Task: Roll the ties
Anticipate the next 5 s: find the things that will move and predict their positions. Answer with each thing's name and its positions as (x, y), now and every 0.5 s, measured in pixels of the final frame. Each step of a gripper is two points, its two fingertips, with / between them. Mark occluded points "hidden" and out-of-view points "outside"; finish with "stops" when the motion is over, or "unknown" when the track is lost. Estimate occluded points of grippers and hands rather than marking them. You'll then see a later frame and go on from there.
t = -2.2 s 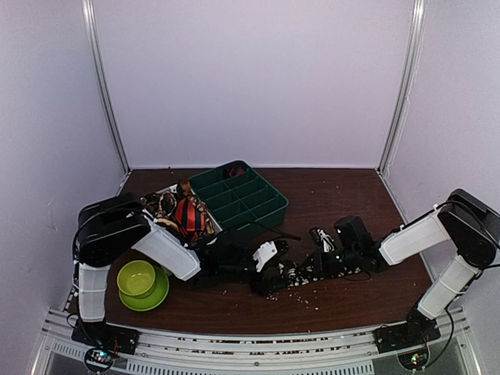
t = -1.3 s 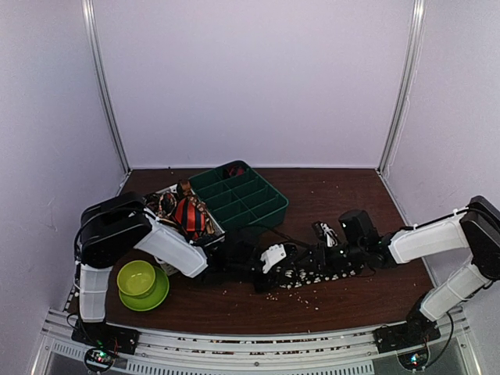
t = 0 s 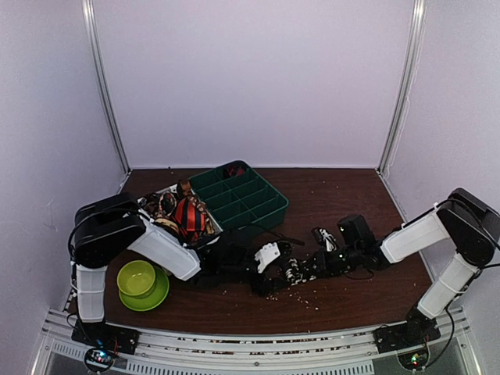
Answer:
robot's left gripper: (282, 263)/(290, 285) (293, 266)/(299, 279) (285, 273)/(287, 283) (283, 273)/(286, 283) (276, 266)/(280, 275) (275, 271)/(278, 281) (275, 271)/(278, 281) (273, 269)/(278, 285) (271, 260)/(278, 284) (281, 263)/(288, 286) (289, 268)/(292, 278)
robot's right gripper: (300, 272)/(301, 272) (299, 271)/(300, 271) (297, 269)/(306, 273) (295, 266)/(304, 269) (296, 269)/(303, 272) (291, 270)/(299, 274) (277, 270)/(284, 274) (278, 271)/(279, 271) (289, 272)/(290, 272) (295, 274)/(296, 275) (295, 274)/(297, 274)

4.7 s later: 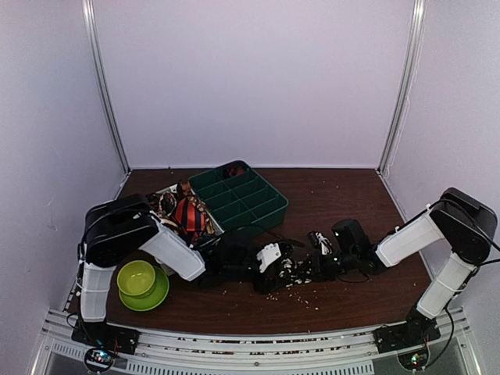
robot's left gripper: (285, 261)/(292, 283) (289, 269)/(292, 279) (286, 271)/(289, 281) (285, 270)/(290, 284) (285, 263)/(292, 284) (291, 261)/(301, 278) (297, 268)/(301, 275) (293, 269)/(295, 279) (292, 269)/(295, 281) (295, 264)/(301, 281) (301, 261)/(308, 280)
robot's right gripper: (295, 275)/(296, 275) (296, 272)/(303, 274) (287, 259)/(296, 263) (288, 266)/(289, 266) (303, 266)/(303, 266) (303, 267)/(304, 267) (304, 266)/(310, 268) (295, 263)/(303, 268) (295, 267)/(296, 267) (303, 267)/(303, 268) (310, 268)/(310, 268)

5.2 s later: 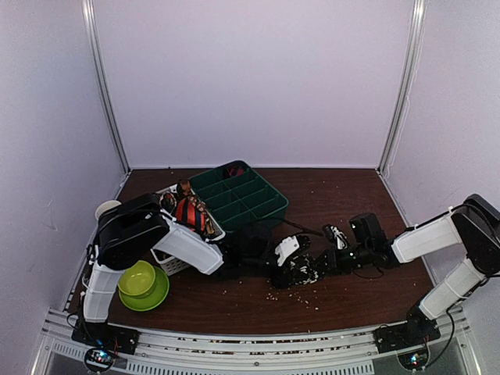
black tie with white pattern: (303, 271) (305, 272) (304, 272) (303, 272) (303, 271) (303, 270) (304, 268) (301, 253) (295, 203) (282, 183) (276, 185)
robot's left gripper: (302, 262)/(308, 278) (303, 268)/(306, 278) (303, 268)/(306, 278) (303, 269)/(306, 278) (302, 269)/(305, 279) (290, 263)/(299, 291) (303, 268)/(307, 279) (281, 249)/(294, 277) (249, 231)/(269, 256) (217, 215)/(241, 235) (200, 214)/(226, 232)
robot's right gripper: (310, 268)/(311, 268) (317, 263)/(327, 268) (309, 263)/(320, 270) (304, 265)/(313, 271) (306, 267)/(307, 267) (307, 266)/(308, 267) (306, 267)/(307, 267) (308, 250)/(309, 251) (302, 195)/(303, 195) (286, 172)/(287, 172) (276, 190)/(278, 189)

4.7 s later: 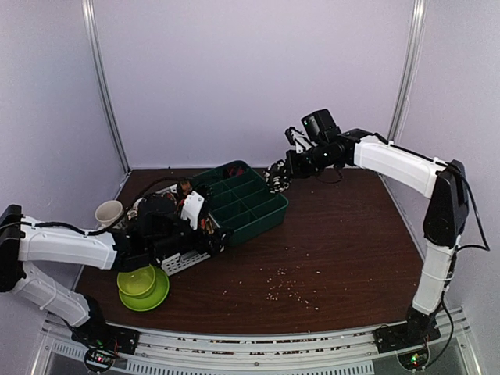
black tie with white pattern: (277, 177) (275, 190) (273, 197) (273, 201) (273, 203) (296, 211) (303, 197) (304, 190) (301, 207) (298, 219) (295, 224)
dark green divided organizer: (238, 202) (238, 202) (238, 202) (238, 202) (238, 203) (256, 212) (262, 215) stops
robot's left gripper: (208, 212)/(234, 230) (199, 216)/(224, 234) (198, 218)/(224, 236) (199, 221)/(225, 239) (199, 222)/(225, 239) (200, 222)/(225, 239) (201, 223)/(226, 241) (201, 220)/(226, 238) (199, 223)/(224, 239) stops
robot's right gripper: (281, 173)/(283, 173) (275, 190)/(277, 190) (274, 196)/(275, 195) (274, 202)/(276, 201) (275, 204)/(277, 203) (299, 210)/(300, 209) (304, 199)/(305, 199) (311, 181)/(313, 182) (304, 204)/(305, 205) (304, 214)/(305, 215) (303, 222)/(304, 223)

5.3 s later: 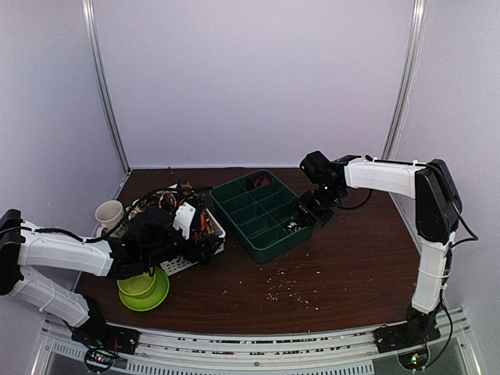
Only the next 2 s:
robot's left gripper: (197, 223)/(222, 239) (197, 222)/(223, 238) (197, 222)/(223, 238) (205, 193)/(231, 209) (225, 187)/(251, 202)
robot's right gripper: (300, 225)/(302, 226) (295, 216)/(304, 224) (291, 199)/(305, 214) (294, 156)/(314, 181) (323, 183)/(338, 195)

